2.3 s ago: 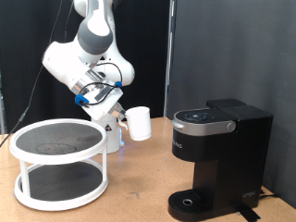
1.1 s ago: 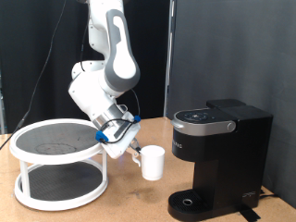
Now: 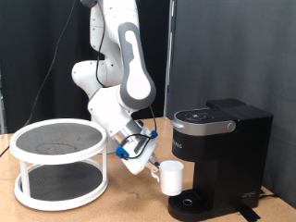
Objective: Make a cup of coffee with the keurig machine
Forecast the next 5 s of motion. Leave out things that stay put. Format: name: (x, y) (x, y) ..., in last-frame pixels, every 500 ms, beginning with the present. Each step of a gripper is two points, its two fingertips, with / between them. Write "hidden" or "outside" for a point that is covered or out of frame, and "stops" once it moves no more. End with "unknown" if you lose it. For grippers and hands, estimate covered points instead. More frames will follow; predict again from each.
white mug: (171, 178) (177, 179) (182, 182) (184, 187) (185, 190) stops
gripper: (158, 168)/(158, 168) (164, 169)/(164, 169) (169, 171)/(169, 171) (172, 175)/(172, 175) (173, 175)/(171, 179) (163, 160)/(162, 174) (159, 150)/(160, 163) (159, 129)/(163, 142) (159, 115)/(164, 126) (164, 92)/(174, 98) (168, 72)/(177, 75)

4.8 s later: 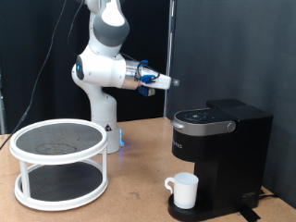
gripper: (167, 80)/(176, 84) (170, 72)/(180, 75) (176, 74)/(189, 72) (174, 75)/(190, 74) (180, 73)/(198, 72) (185, 76)/(204, 76) (190, 82)/(211, 84) (189, 91)/(209, 94) (194, 103)/(200, 104) (196, 109)/(196, 109) (194, 115)/(194, 115)

